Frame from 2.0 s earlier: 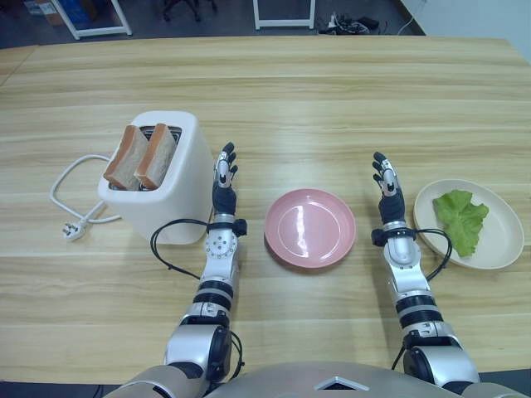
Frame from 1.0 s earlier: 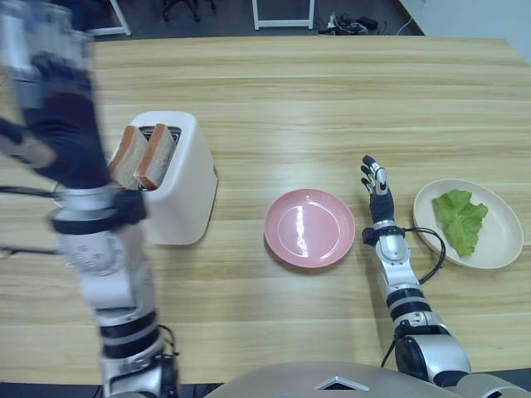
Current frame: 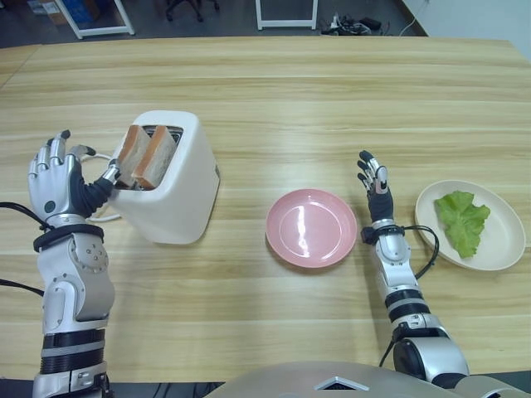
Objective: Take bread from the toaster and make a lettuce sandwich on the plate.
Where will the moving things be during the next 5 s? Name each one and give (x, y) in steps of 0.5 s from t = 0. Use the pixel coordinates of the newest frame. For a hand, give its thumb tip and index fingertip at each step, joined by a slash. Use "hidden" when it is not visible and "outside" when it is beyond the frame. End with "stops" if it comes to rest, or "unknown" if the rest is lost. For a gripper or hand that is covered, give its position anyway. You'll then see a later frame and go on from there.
bread slice: (134, 160) (134, 156) (120, 142) (111, 101) (284, 192) (323, 215) (313, 224) stops
green lettuce leaf: (460, 220) (460, 220) (460, 220) (460, 220) (460, 220) (460, 220) (460, 220) (460, 220) (463, 223) (467, 228) (470, 234)
cream plate: (469, 224) (469, 224) (469, 224) (469, 224) (469, 224) (469, 224) (469, 224) (469, 224) (473, 226) (479, 229) (485, 233)
left robot hand: (115, 163)/(92, 152) (139, 172)/(97, 145) (103, 150)/(91, 137) (45, 85)/(56, 72) (261, 171)/(253, 162) (309, 200)/(300, 176) (306, 197)/(283, 140) (273, 193)/(264, 149) (260, 195)/(259, 159) (265, 198)/(262, 162) (270, 202)/(265, 165)
right robot hand: (382, 168)/(363, 153) (382, 170)/(364, 155) (382, 171)/(364, 157) (379, 174)/(362, 163) (375, 175)/(358, 163) (374, 175)/(358, 163) (377, 173)/(360, 158) (438, 177)/(451, 143) (465, 189)/(488, 149) (461, 205)/(475, 170) (457, 221)/(461, 192)

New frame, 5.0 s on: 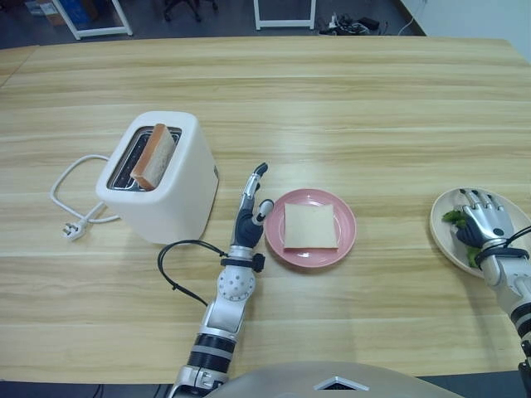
bread slice: (156, 160) (156, 160) (156, 160) (156, 160) (156, 160) (154, 159) (177, 163) (238, 173) (300, 184) (315, 204) (312, 214)
green lettuce leaf: (470, 234) (443, 201) (308, 226) (300, 226) stops
left robot hand: (270, 202)/(265, 165) (270, 205)/(265, 167) (270, 202)/(265, 167) (270, 202)/(265, 167) (251, 194)/(227, 115) (188, 179)/(165, 140) (172, 171)/(152, 155) (225, 173)/(210, 159) (277, 175)/(268, 162) (295, 190)/(288, 177) (295, 202)/(286, 191)
right robot hand: (457, 221)/(461, 192) (426, 189)/(431, 148) (293, 226)/(283, 188) (280, 250)/(278, 199) (397, 155)/(379, 106) (433, 149)/(403, 119) (454, 147)/(417, 129) (451, 149)/(416, 133) (449, 152)/(416, 137) (442, 153)/(411, 139) (412, 149)/(401, 137)

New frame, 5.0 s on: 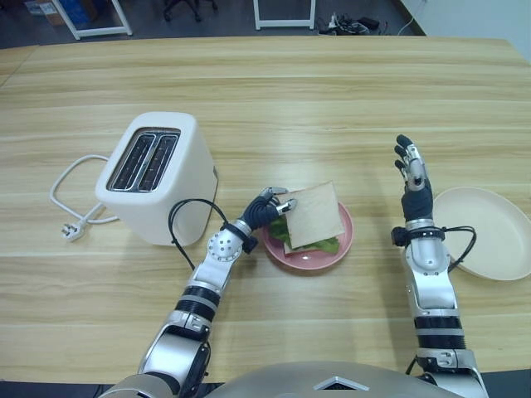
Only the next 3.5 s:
bread slice: (307, 229) (298, 228) (290, 227) (293, 228) (315, 233) (314, 227) (308, 198) (304, 174)
bread slice: (312, 214) (303, 214) (293, 215) (295, 218) (322, 219) (321, 213) (315, 186) (311, 163)
green lettuce leaf: (301, 228) (293, 227) (285, 226) (288, 227) (309, 231) (308, 225) (303, 195) (299, 172)
pink plate: (307, 230) (298, 228) (290, 227) (294, 228) (316, 232) (315, 226) (309, 197) (304, 173)
left robot hand: (295, 202)/(286, 191) (289, 202)/(278, 190) (284, 201)/(270, 189) (268, 171)/(240, 125) (248, 205)/(232, 177) (247, 259)/(250, 246) (265, 234)/(266, 222) (279, 215)/(280, 202)
right robot hand: (412, 149)/(401, 137) (358, 207)/(347, 177) (303, 265)/(294, 217) (298, 274)/(291, 222) (346, 269)/(341, 215) (389, 284)/(383, 271) (349, 249)/(346, 235) (317, 221)/(317, 207)

